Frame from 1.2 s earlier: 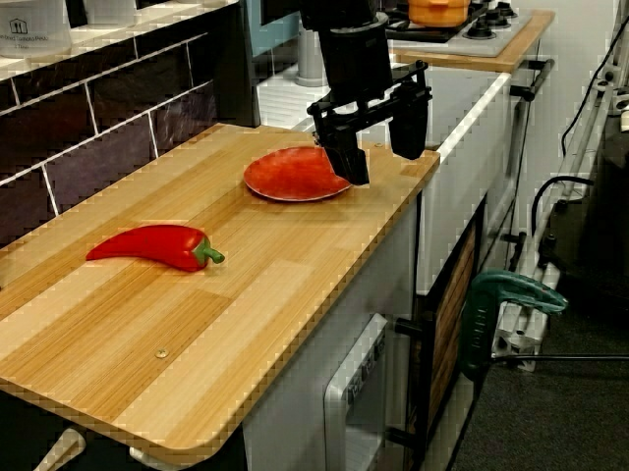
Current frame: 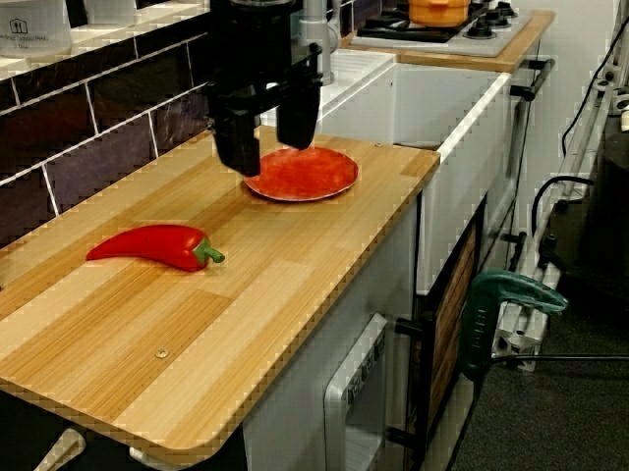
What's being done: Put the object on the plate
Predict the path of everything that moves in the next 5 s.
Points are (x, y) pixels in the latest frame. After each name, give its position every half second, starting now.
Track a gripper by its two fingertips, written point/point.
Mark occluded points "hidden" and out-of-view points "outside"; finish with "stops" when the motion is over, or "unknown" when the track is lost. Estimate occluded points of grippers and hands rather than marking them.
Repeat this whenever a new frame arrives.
red chili pepper: (159, 246) (159, 246) (159, 246) (159, 246) (160, 246) (184, 214) (224, 163) (260, 125) (284, 140) (307, 156) (311, 162)
black robot gripper: (250, 175)/(297, 148) (191, 180)/(238, 151) (155, 199)/(200, 170) (154, 242)/(193, 211) (154, 264)/(187, 235) (179, 238)/(208, 212) (219, 184)/(248, 162) (256, 143)/(284, 125) (280, 158)/(307, 139) (304, 173)/(330, 154) (304, 167)/(333, 147)

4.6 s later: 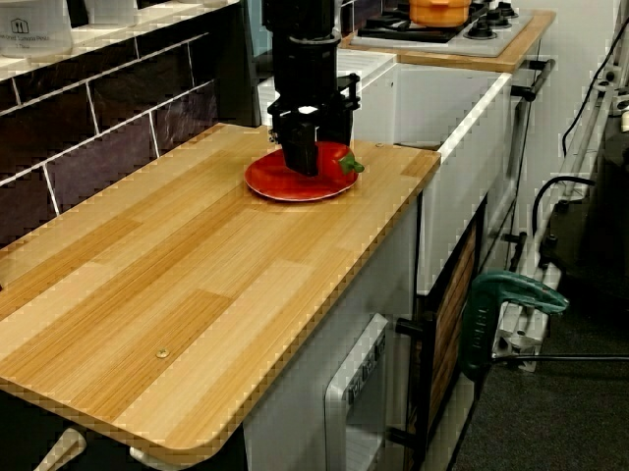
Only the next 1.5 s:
black robot gripper: (309, 176)/(334, 157) (303, 165)/(333, 145) (298, 155)/(332, 133) (293, 144)/(331, 121)

